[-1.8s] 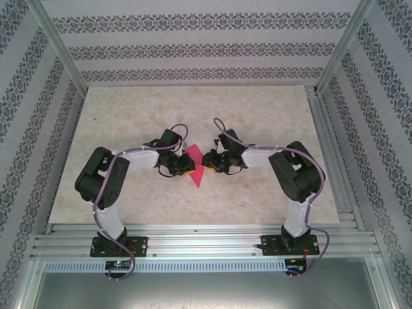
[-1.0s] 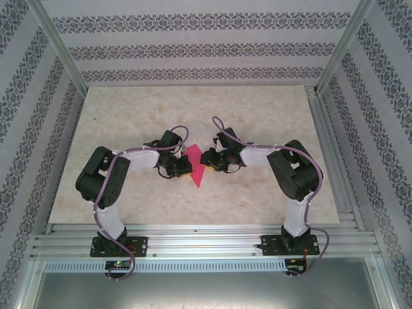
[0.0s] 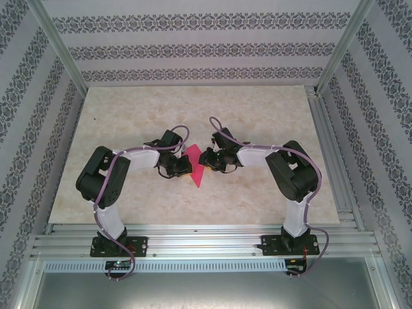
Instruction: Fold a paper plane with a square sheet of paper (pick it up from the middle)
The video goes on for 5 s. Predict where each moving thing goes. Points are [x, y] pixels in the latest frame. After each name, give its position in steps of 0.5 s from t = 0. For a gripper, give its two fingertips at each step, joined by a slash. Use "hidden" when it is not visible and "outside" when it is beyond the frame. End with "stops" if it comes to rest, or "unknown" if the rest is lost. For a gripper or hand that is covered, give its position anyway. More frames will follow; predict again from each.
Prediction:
pink folded paper: [195, 162] [194, 162] [193, 160] [192, 158] [193, 158] [193, 157] [192, 145] [195, 146] [208, 161] [219, 170] [219, 170]
robot's left gripper: [190, 174]/[191, 173] [189, 174]/[191, 173] [180, 173]/[190, 168] [184, 177]/[192, 170] [189, 173]/[192, 171] [190, 171]/[190, 171] [189, 162]/[189, 162] [187, 155]/[187, 155] [203, 173]/[204, 173] [216, 187]/[224, 193] [192, 180]/[202, 179]
robot's right gripper: [199, 164]/[203, 166] [200, 163]/[200, 164] [200, 163]/[200, 163] [199, 158]/[199, 158] [199, 158]/[199, 158] [199, 159]/[201, 161] [210, 151]/[215, 156] [242, 148]/[248, 154] [261, 153]/[268, 159] [260, 155]/[266, 160] [220, 169]/[223, 170]

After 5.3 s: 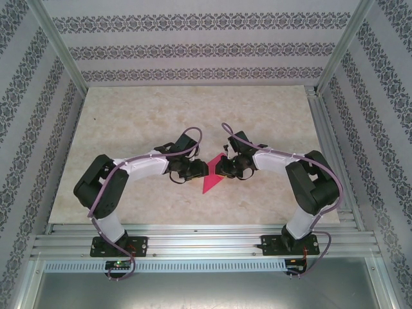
pink folded paper: [219, 170] [219, 170] [218, 170] [218, 170] [218, 169] [218, 169] [214, 167] [211, 167] stops
robot's left gripper: [199, 177]/[207, 175] [199, 177]/[206, 175] [199, 176]/[207, 173] [205, 171]/[212, 167] [208, 170]/[213, 167] [209, 171]/[212, 170] [208, 171]/[209, 170] [203, 170]/[203, 170] stops
robot's right gripper: [216, 174]/[218, 175] [213, 172]/[215, 173] [215, 180]/[218, 181] [215, 180]/[218, 181] [215, 179]/[218, 181] [216, 178]/[219, 179] [216, 176]/[218, 177] [207, 179]/[208, 180] [204, 185]/[205, 186] [203, 187]/[203, 187] [202, 188]/[202, 188]

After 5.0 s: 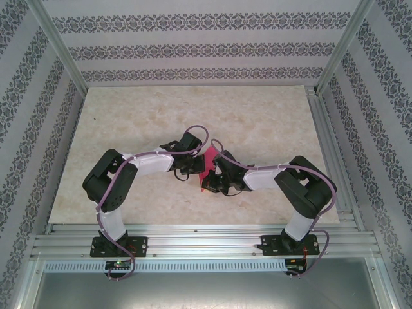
robot's left gripper: [202, 170]/[203, 170] [202, 172]/[202, 172] [204, 171]/[204, 171] [203, 172]/[208, 172] [199, 171]/[207, 171] [194, 165]/[202, 162] [195, 165]/[202, 163] [200, 165]/[202, 164] [205, 167]/[205, 167] stops
robot's right gripper: [202, 188]/[202, 188] [208, 178]/[208, 178] [209, 182]/[209, 182] [208, 181]/[208, 181] [208, 181]/[208, 181] [207, 181]/[207, 181] [207, 180]/[207, 180] [207, 180]/[207, 180] [206, 178]/[206, 178] [206, 180]/[206, 180] [204, 187]/[204, 187]

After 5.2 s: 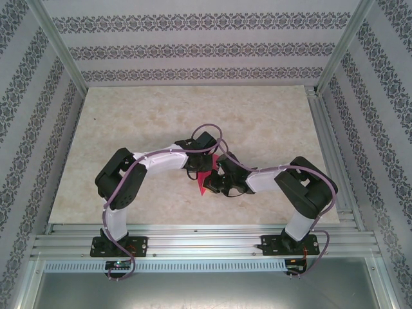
robot's left gripper: [204, 168]/[205, 168] [208, 170]/[209, 170] [208, 170]/[209, 170] [206, 169]/[206, 169] [207, 167]/[207, 167] [207, 167]/[209, 167] [207, 168]/[209, 167] [207, 169]/[209, 168] [205, 170]/[210, 169] [195, 171]/[200, 169] [198, 173]/[201, 171]
robot's right gripper: [203, 187]/[203, 187] [203, 186]/[203, 186] [209, 180]/[212, 182] [206, 179]/[211, 182] [213, 177]/[216, 180] [216, 163]/[219, 167] [208, 156]/[212, 161] [209, 158]/[211, 160] stops

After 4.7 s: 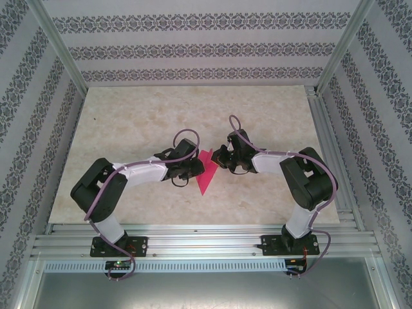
robot's left gripper: [197, 172]/[201, 170] [198, 175]/[201, 174] [200, 173]/[202, 172] [200, 173]/[203, 172] [200, 172]/[203, 171] [196, 175]/[201, 173] [198, 184]/[207, 184] [199, 185]/[206, 187] [201, 186]/[203, 187] [198, 185]/[202, 186] [197, 185]/[202, 187]
robot's right gripper: [211, 160]/[212, 161] [210, 160]/[214, 163] [205, 162]/[210, 166] [204, 164]/[207, 165] [208, 165]/[208, 165] stops

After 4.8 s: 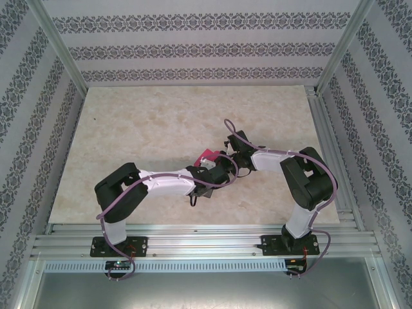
robot's right gripper: [213, 169]/[213, 169] [206, 161]/[206, 161] [205, 162]/[205, 162] [204, 163]/[204, 163] [207, 165]/[207, 165] [207, 166]/[207, 166] [205, 164]/[205, 164] [205, 164]/[205, 164] [205, 164]/[205, 164] [209, 165]/[209, 165] [212, 165]/[212, 165]

